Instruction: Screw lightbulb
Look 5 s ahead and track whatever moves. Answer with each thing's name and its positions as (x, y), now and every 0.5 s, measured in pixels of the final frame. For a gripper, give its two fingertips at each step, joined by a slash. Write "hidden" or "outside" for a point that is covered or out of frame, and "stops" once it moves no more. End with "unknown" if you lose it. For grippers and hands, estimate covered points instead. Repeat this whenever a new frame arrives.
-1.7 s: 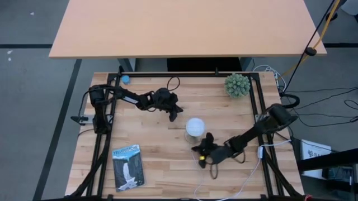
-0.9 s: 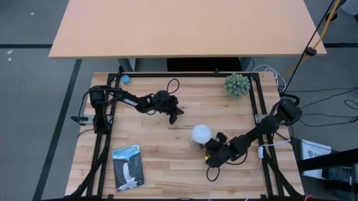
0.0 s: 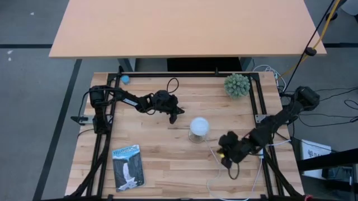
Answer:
white power cord: (230, 174) (230, 174) (230, 174) (230, 174) (231, 173) (232, 168) (233, 164) stops
robot's left gripper: (184, 112)/(184, 112) (184, 113)/(184, 113) (184, 113)/(184, 113) (183, 113)/(183, 113) (183, 113)/(183, 113) (183, 113)/(183, 113) (182, 114)/(182, 114) (187, 121)/(187, 121) (188, 123)/(188, 123) (183, 109)/(188, 117) (186, 117)/(188, 126)
robot's right gripper: (217, 152)/(217, 152) (220, 168)/(220, 168) (224, 145)/(224, 145) (217, 154)/(217, 154) (223, 166)/(223, 166) (230, 133)/(230, 133) (223, 130)/(223, 130) (213, 125)/(213, 125) stops

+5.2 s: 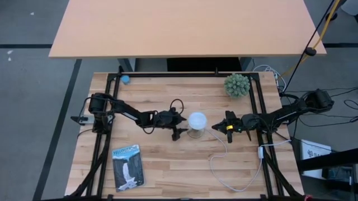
white lightbulb lamp with round base: (197, 125) (197, 125) (197, 124) (198, 124) (198, 124) (197, 128) (194, 127) (194, 127) (194, 126) (195, 121) (196, 117)
robot's left gripper: (187, 120)/(188, 129) (191, 123)/(193, 132) (194, 124)/(194, 134) (196, 123)/(197, 132) (196, 124)/(196, 130) (196, 130)/(195, 136) (193, 130)/(190, 135) (193, 130)/(190, 135) (193, 128)/(191, 133) (194, 122)/(193, 128) (193, 116)/(195, 121)
robot's right gripper: (212, 127)/(212, 127) (212, 127)/(212, 127) (212, 127)/(212, 127) (212, 127)/(212, 127) (211, 126)/(211, 126) (206, 128)/(206, 128) (203, 130)/(204, 126) (193, 130)/(194, 123) (193, 129)/(194, 123) (194, 125)/(195, 121) (194, 121)/(197, 117)

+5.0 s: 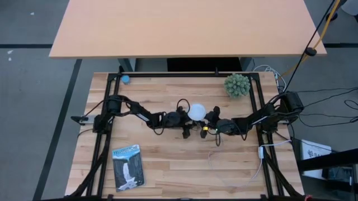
robot's left gripper: (193, 116)/(195, 121) (189, 114)/(193, 118) (195, 122)/(197, 128) stops
robot's right gripper: (194, 121)/(197, 117) (189, 119)/(191, 114) (202, 128)/(203, 124) (206, 124)/(206, 123) (202, 122)/(202, 122) (199, 125)/(199, 125) (200, 126)/(200, 126) (202, 122)/(202, 122) (201, 122)/(201, 122) (195, 132)/(195, 132) (201, 135)/(201, 135)

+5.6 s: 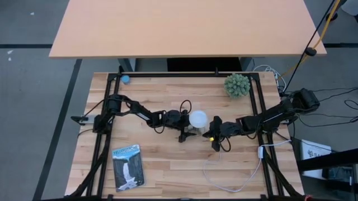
robot's left gripper: (196, 124)/(195, 135) (192, 120)/(192, 131) (183, 117)/(184, 127) (181, 115)/(183, 125) (181, 113)/(183, 118) (188, 113)/(188, 113) (192, 115)/(192, 115) (193, 117)/(193, 117) (190, 120)/(190, 120) (191, 128)/(191, 128) (192, 126)/(192, 126)
robot's right gripper: (202, 136)/(202, 136) (205, 135)/(205, 135) (205, 135)/(205, 135) (205, 135)/(205, 135) (206, 138)/(206, 138) (198, 141)/(198, 141) (196, 136)/(196, 136) (199, 130)/(199, 130) (200, 127)/(200, 127) (199, 120)/(199, 120) (197, 121)/(197, 121)

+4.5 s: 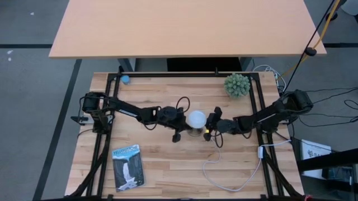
white lightbulb lamp with round base: (196, 123) (196, 124) (194, 128) (190, 136) (189, 139) (189, 139) (189, 139) (189, 139) (191, 139) (195, 139) (199, 139)
white power cord: (230, 165) (230, 165) (229, 168) (229, 173) (228, 175) stops
robot's left gripper: (191, 128)/(191, 128) (192, 126)/(192, 126) (192, 119)/(192, 119) (188, 117)/(188, 117) (183, 120)/(183, 120) (181, 131)/(181, 131) (181, 132)/(181, 133) (182, 130)/(182, 136) (180, 132)/(180, 138) (187, 137)/(187, 144) (193, 140)/(193, 146)
robot's right gripper: (199, 120)/(199, 120) (197, 121)/(197, 121) (197, 127)/(197, 127) (198, 131)/(198, 131) (206, 134)/(206, 134) (211, 137)/(211, 137) (210, 142)/(210, 142) (208, 148)/(208, 148) (209, 153)/(209, 153) (208, 152)/(208, 152) (205, 143)/(205, 143)

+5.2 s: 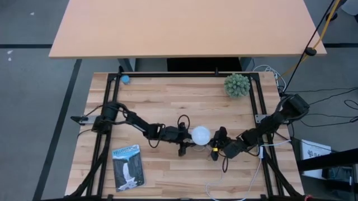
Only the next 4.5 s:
robot's right gripper: (204, 141)/(204, 141) (200, 144)/(200, 144) (199, 145)/(199, 145) (203, 144)/(203, 144) (197, 142)/(197, 142) (197, 144)/(197, 144) (196, 144)/(196, 144) (203, 145)/(203, 145) (202, 143)/(202, 143) (201, 143)/(201, 143)

